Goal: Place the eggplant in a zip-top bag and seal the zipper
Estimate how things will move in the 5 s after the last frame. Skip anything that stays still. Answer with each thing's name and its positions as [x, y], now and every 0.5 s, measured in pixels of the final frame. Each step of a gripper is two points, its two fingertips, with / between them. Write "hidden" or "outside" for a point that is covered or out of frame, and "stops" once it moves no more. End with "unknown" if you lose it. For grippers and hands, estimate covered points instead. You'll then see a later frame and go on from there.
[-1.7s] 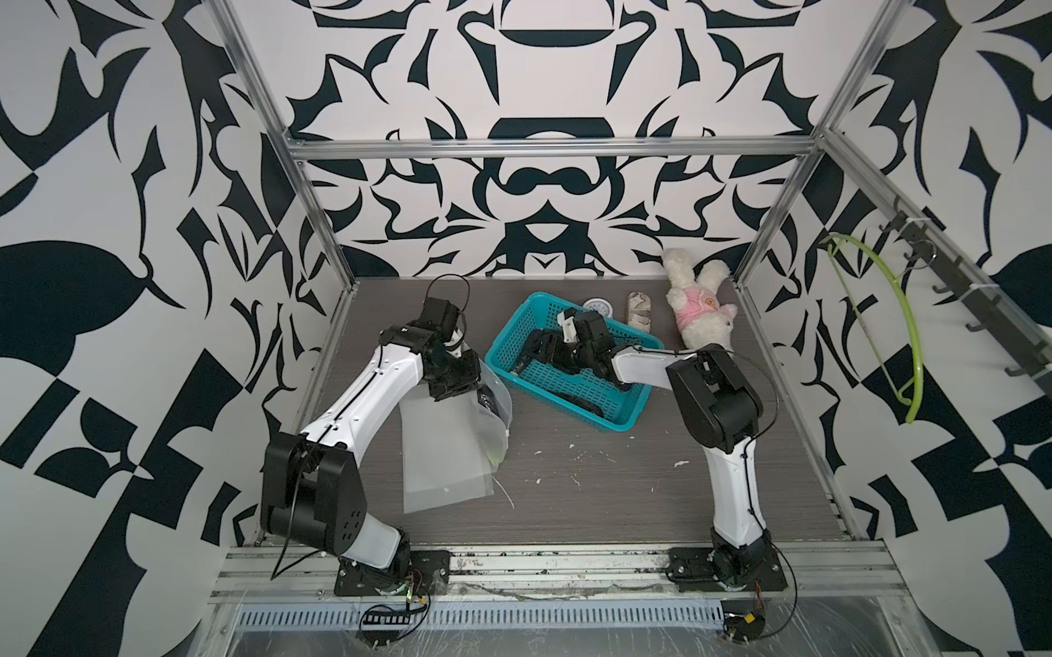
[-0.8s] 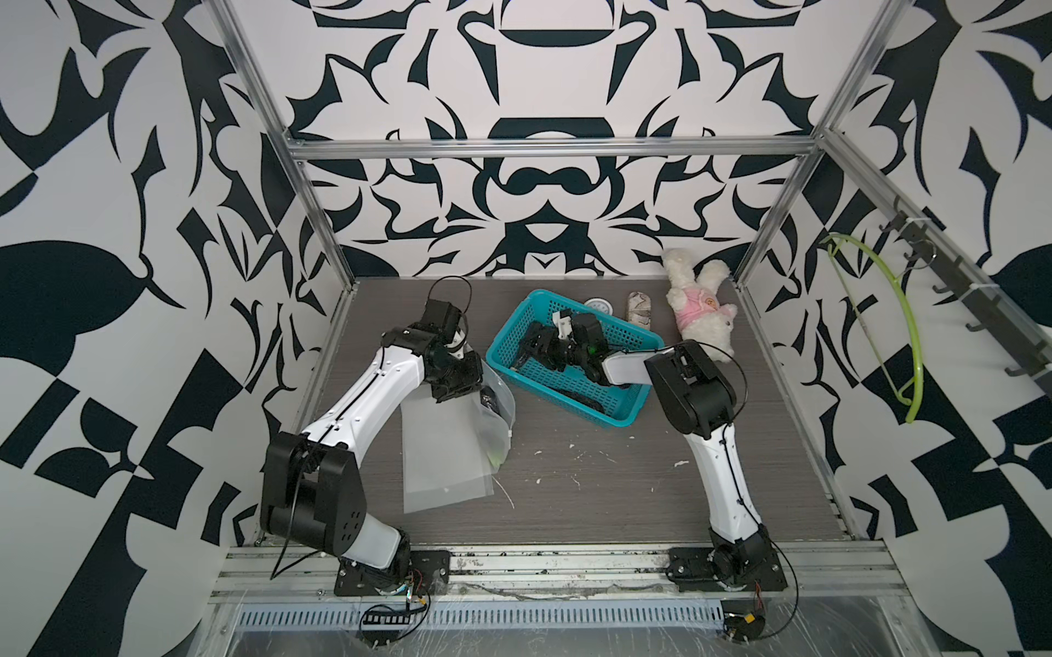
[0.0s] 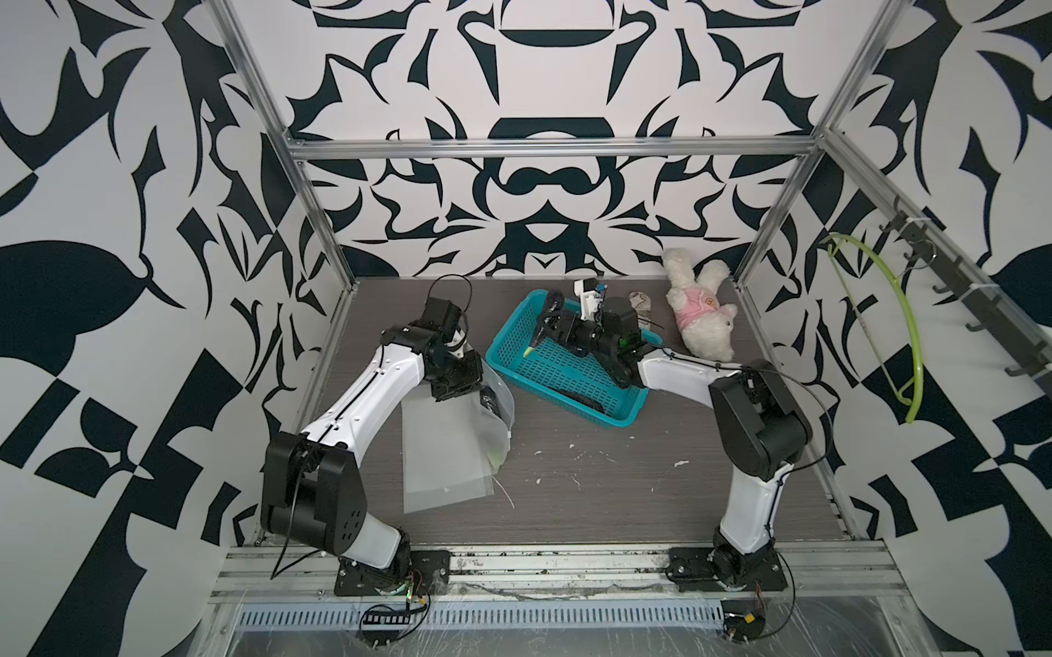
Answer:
dark purple eggplant: [546, 322] [530, 337] [513, 361] [499, 388] [491, 399] [490, 404] [491, 403] [491, 402] [493, 395] [489, 382] [476, 391]
translucent zip-top bag: [459, 422] [459, 420] [459, 419] [456, 415] [452, 411] [450, 411] [452, 410] [454, 409] [463, 400] [482, 385] [470, 388]
translucent zip-top bag: [445, 452] [445, 452] [445, 452] [439, 449] [429, 445] [429, 445] [429, 445] [429, 445] [429, 445] [429, 445] [412, 445]
robot's left gripper: [479, 388]/[479, 387] [483, 381]/[483, 381] [485, 379]/[485, 379] [485, 375]/[485, 375] [485, 376]/[485, 375] [485, 376]/[486, 376] [485, 376]/[486, 376] [485, 375]/[485, 375] [480, 371]/[480, 371] [466, 356]/[467, 356] [466, 358]/[466, 358]
robot's right gripper: [538, 319]/[547, 322] [533, 327]/[542, 327] [499, 370]/[510, 364] [499, 403]/[511, 392] [490, 399]/[501, 387] [483, 406]/[498, 385] [500, 393]/[520, 373] [494, 380]/[513, 368] [511, 367]/[512, 366] [516, 342]/[517, 342] [505, 357]/[506, 357]

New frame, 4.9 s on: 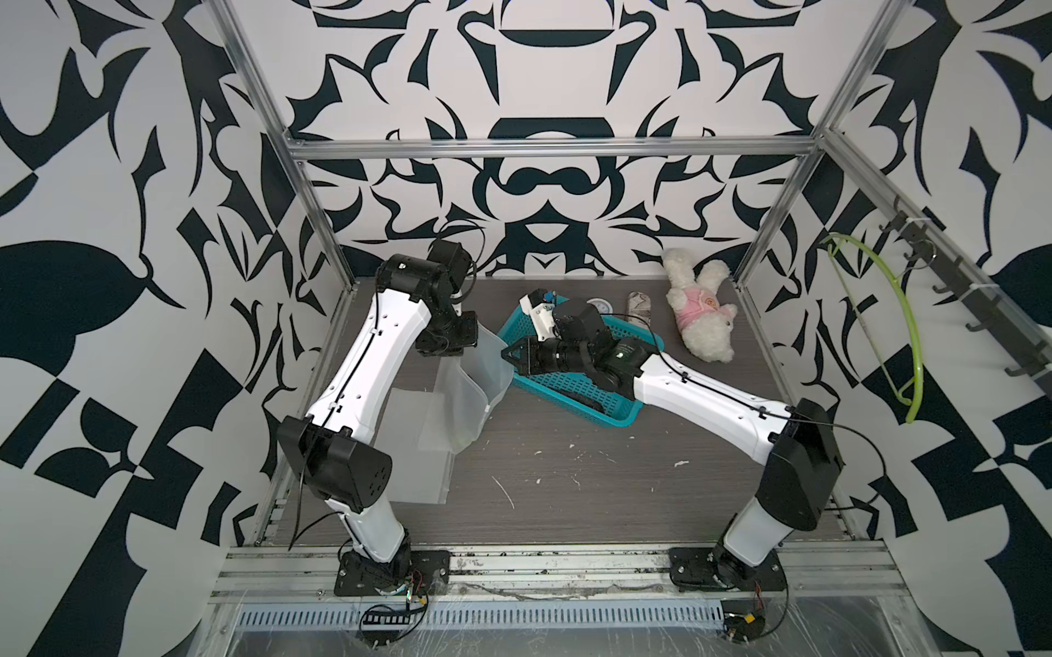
dark purple eggplant: [475, 389] [478, 400] [481, 410] [482, 413] [483, 414] [484, 413] [485, 412] hidden hidden hidden hidden
translucent zip-top bag: [468, 388] [477, 388] [486, 388] stops
robot's left gripper: [460, 353]/[460, 353] [477, 370]/[506, 368] [468, 376]/[507, 373] [494, 370]/[531, 380] [533, 373]/[559, 385] [528, 385]/[546, 394] [523, 392]/[541, 402] [522, 396]/[537, 403] [529, 395]/[529, 395] stops
robot's right gripper: [504, 353]/[505, 353] [511, 359]/[513, 360] [533, 343]/[533, 344] [540, 346]/[541, 347] [541, 347]/[542, 348] [544, 349]/[545, 350] [547, 352]/[548, 353] [547, 352]/[547, 353] [546, 354]/[546, 355] [552, 336]/[561, 350] [541, 345]/[553, 357]

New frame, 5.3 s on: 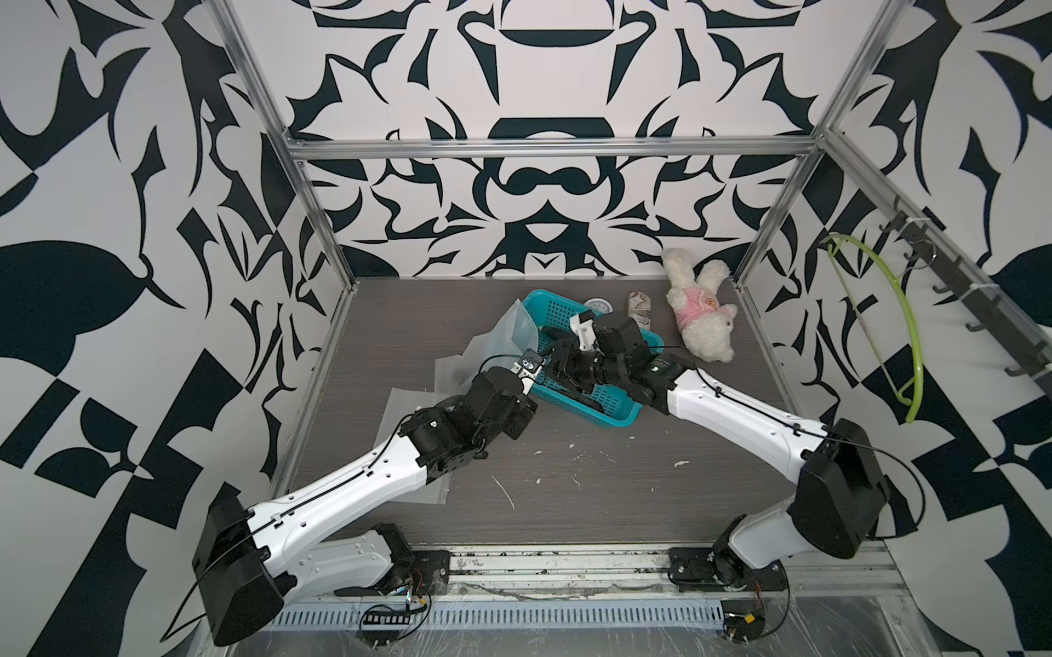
translucent zip-top bag: [485, 379] [483, 379] [483, 379] [482, 379] [482, 379] [484, 382] [485, 384] [483, 386] [467, 388] [475, 400] [475, 405]
robot's left gripper: [525, 389]/[525, 389] [528, 388]/[528, 388] [529, 388]/[529, 388] [528, 387]/[528, 387] [531, 391]/[531, 391] [537, 402]/[537, 403] [526, 404]/[526, 404] [513, 400]/[513, 401] [486, 391]/[487, 391] [498, 400]/[498, 401] [504, 411]/[504, 411]
robot's right gripper: [532, 360]/[545, 371] [525, 365]/[535, 373] [526, 368]/[530, 372] [522, 371]/[526, 375] [523, 374]/[526, 376] [521, 374]/[523, 375] [519, 363]/[523, 366] [530, 365]/[540, 372] [546, 377]/[551, 367] [532, 398]/[529, 379] [518, 412]/[514, 393]

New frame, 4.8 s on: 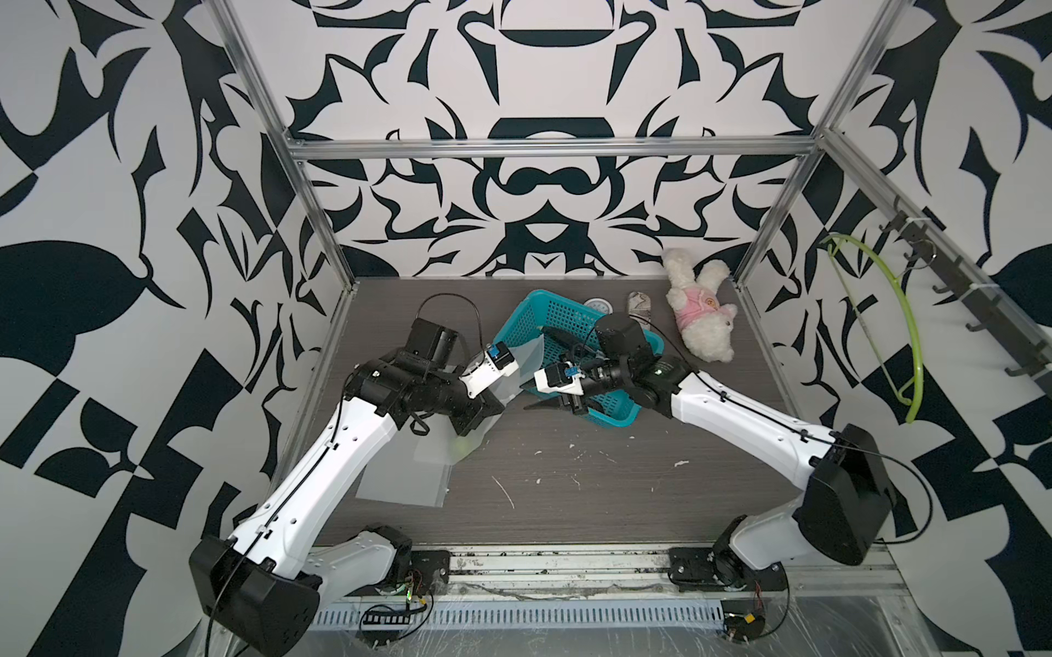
translucent zip-top bag: [475, 404] [476, 406] [476, 408] [473, 409] [473, 408] [468, 409] [464, 410] [465, 407] [459, 411] [450, 412] [444, 409]
robot's left gripper: [502, 409]/[502, 410] [504, 412]/[505, 413] [501, 410]/[501, 411] [492, 407]/[492, 407] [490, 397]/[490, 397] [500, 399]/[500, 399] [500, 407]/[500, 407] [496, 413]/[496, 413] [483, 411]/[483, 412] [457, 397]/[457, 397] [431, 378]/[431, 378]
robot's right gripper: [524, 407]/[520, 388] [513, 407]/[509, 391] [508, 402]/[507, 400] [504, 401]/[503, 399] [503, 393]/[503, 391] [508, 377]/[507, 376] [513, 388]/[512, 386] [517, 387]/[517, 386] [523, 380]/[522, 379] [524, 374]/[524, 372] [532, 376]/[531, 373]

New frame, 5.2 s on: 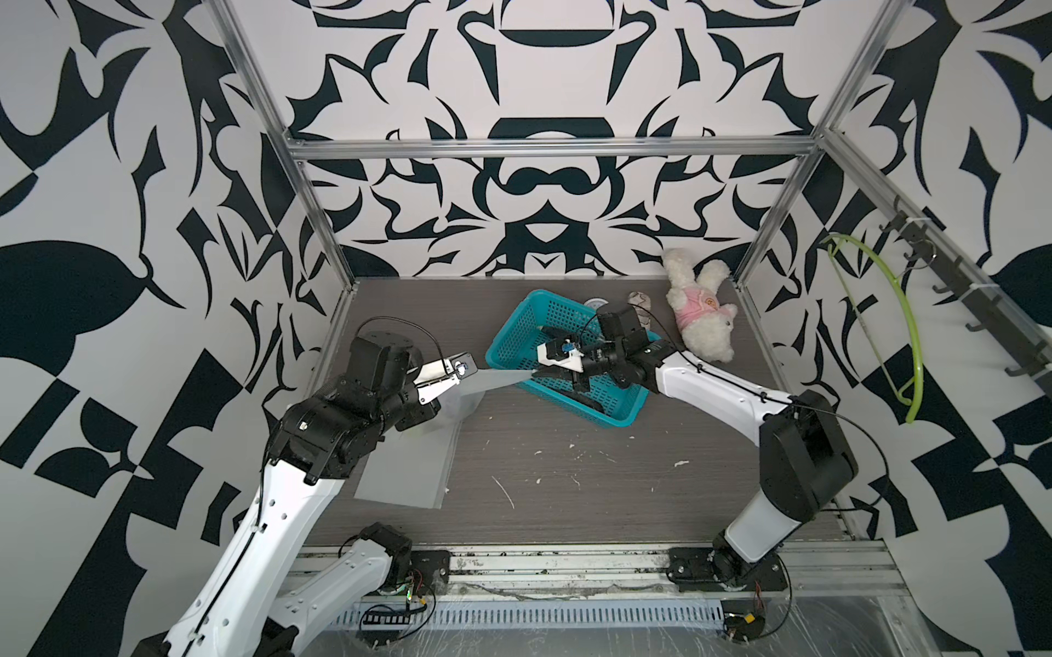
dark purple eggplant: hidden hidden [432, 416] [432, 419] [431, 423] [427, 416] [420, 393] [425, 382] stops
translucent zip-top bag: [442, 407] [441, 406] [441, 404] [443, 404] [445, 403] [443, 389] [435, 359] [432, 347] [428, 353] stops
robot's left gripper: [428, 375]/[428, 375] [424, 373]/[425, 373] [423, 373]/[423, 373] [429, 376]/[429, 376] [434, 381]/[434, 381] [418, 343]/[418, 343] [396, 301]/[396, 301] [390, 296]/[390, 296] [395, 297]/[395, 297] [369, 300]/[399, 308] [423, 347]/[453, 351]
robot's right gripper: [535, 372]/[535, 369] [539, 372]/[539, 369] [542, 374]/[542, 369] [551, 370]/[552, 351] [534, 380]/[533, 352] [535, 376]/[538, 348] [545, 385]/[551, 359] [549, 388]/[555, 364] [554, 383]/[564, 361] [558, 378]/[571, 358] [563, 365]/[580, 349]

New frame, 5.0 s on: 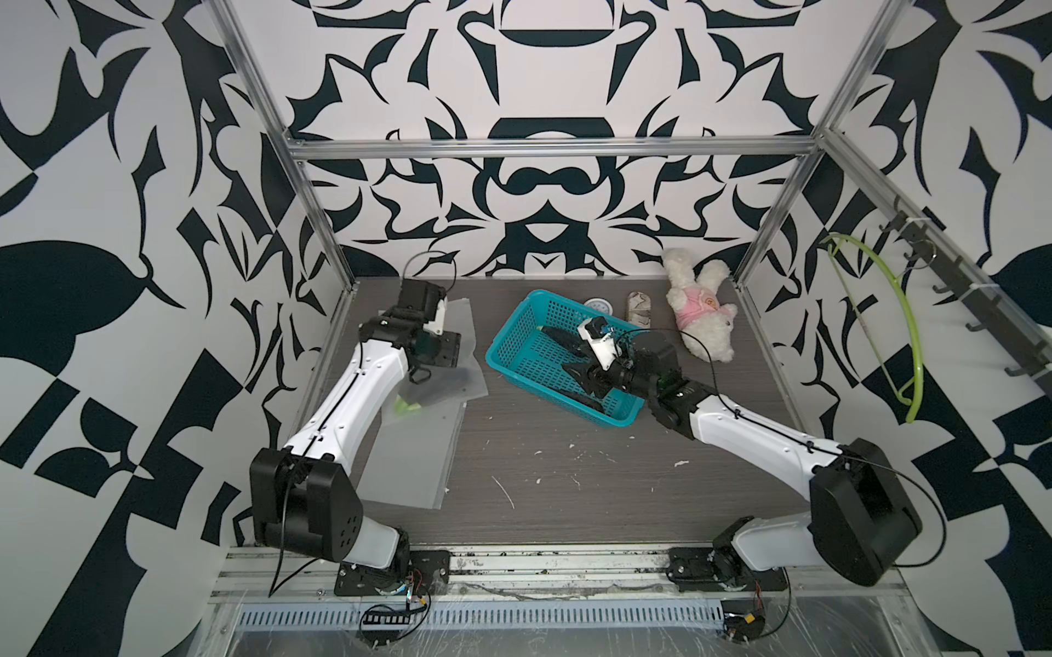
translucent zip-top bag: [409, 448] [409, 448] [409, 448] [409, 448] [409, 448] [418, 445] [463, 430] [476, 414] [463, 406] [466, 410] [470, 411]
robot's left gripper: [423, 347]/[453, 351] [443, 432]/[472, 431] [450, 444]/[474, 442] [445, 443]/[463, 440] [445, 448]/[456, 445] [452, 447]/[453, 447] [478, 429]/[478, 429] [488, 385]/[488, 385] [501, 380]/[501, 380] stops
robot's right gripper: [563, 365]/[580, 349] [565, 377]/[582, 359] [565, 379]/[582, 362] [566, 381]/[582, 364] [565, 382]/[581, 366] [565, 384]/[580, 368] [565, 388]/[581, 371] [555, 374]/[570, 357] [519, 366]/[534, 348] [506, 370]/[521, 358] [506, 374]/[517, 368]

